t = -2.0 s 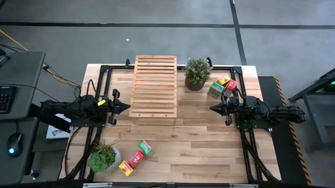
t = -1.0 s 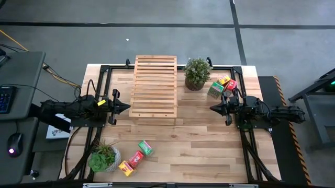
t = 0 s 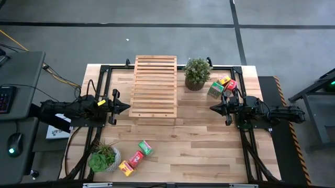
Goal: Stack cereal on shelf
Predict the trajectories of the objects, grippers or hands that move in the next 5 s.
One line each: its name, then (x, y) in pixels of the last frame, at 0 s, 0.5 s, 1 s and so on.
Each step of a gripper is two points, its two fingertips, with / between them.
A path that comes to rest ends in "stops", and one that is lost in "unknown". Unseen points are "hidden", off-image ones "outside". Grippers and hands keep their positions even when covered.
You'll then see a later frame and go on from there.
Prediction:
robot's left gripper: (130, 107)/(130, 107) (129, 106)/(129, 106) (112, 87)/(112, 88) (136, 108)/(130, 117) (150, 134)/(140, 144) (152, 141)/(144, 151) (150, 142)/(142, 151) (149, 143)/(141, 152) (150, 142)/(142, 151) stops

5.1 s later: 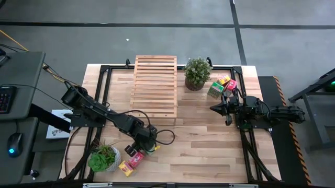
green cereal box: (147, 148) (156, 137) (145, 91) (136, 54) (137, 55) (139, 57) stops
robot's left gripper: (148, 144)/(144, 149) (154, 128)/(149, 135) (135, 35)/(140, 41) (135, 52)/(140, 54) (137, 53)/(143, 53) (135, 53)/(140, 53) (135, 54)/(140, 54) (136, 55)/(141, 55) (135, 55)/(144, 56) (136, 47)/(145, 49) (153, 41)/(157, 43)

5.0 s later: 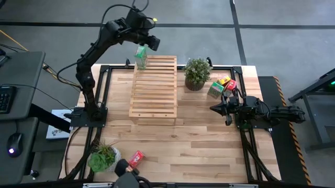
robot's left gripper: (153, 41)/(157, 43) (153, 50)/(153, 50) (150, 49)/(150, 49) (146, 49)/(146, 49) (144, 47)/(144, 47) (151, 49)/(151, 49) (149, 52)/(149, 52) (148, 53)/(148, 53) (146, 55)/(146, 55) (151, 57)/(151, 57) (160, 76)/(160, 76)

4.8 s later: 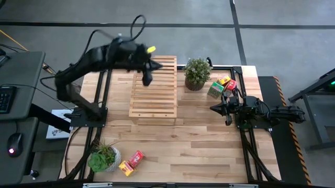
green cereal box: (216, 90) (216, 90) (216, 90) (216, 90) (216, 90) (216, 90) (216, 94) (211, 101) (182, 77) (163, 68) (165, 65)
robot's left gripper: (162, 66)/(162, 66) (147, 79)/(147, 79) (143, 75)/(143, 75) (144, 79)/(144, 79) (143, 79)/(143, 79) (143, 78)/(143, 78) (143, 78)/(143, 78) (143, 78)/(143, 78) (131, 72)/(131, 72) (120, 68)/(120, 68) (136, 73)/(136, 73)
robot's right gripper: (210, 108)/(210, 108) (224, 85)/(224, 85) (215, 75)/(217, 73) (215, 90)/(222, 85) (214, 89)/(220, 83) (212, 93)/(218, 86) (215, 93)/(218, 90) (214, 109)/(215, 107) (184, 73)/(186, 69) (166, 69)/(168, 66) (168, 69)/(171, 65)

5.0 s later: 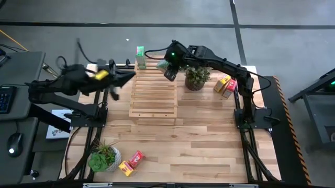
robot's left gripper: (136, 73)/(136, 73) (155, 79)/(155, 79) (156, 78)/(156, 78) (149, 78)/(149, 78) (135, 75)/(135, 75) (133, 74)/(133, 74) stops
robot's right gripper: (168, 69)/(171, 65) (169, 74)/(172, 68) (165, 73)/(169, 66) (172, 76)/(176, 68) (176, 89)/(180, 81) (171, 89)/(175, 82) (171, 89)/(174, 82) (171, 87)/(177, 79) (169, 89)/(175, 81) (166, 83)/(175, 75) (163, 76)/(172, 70)

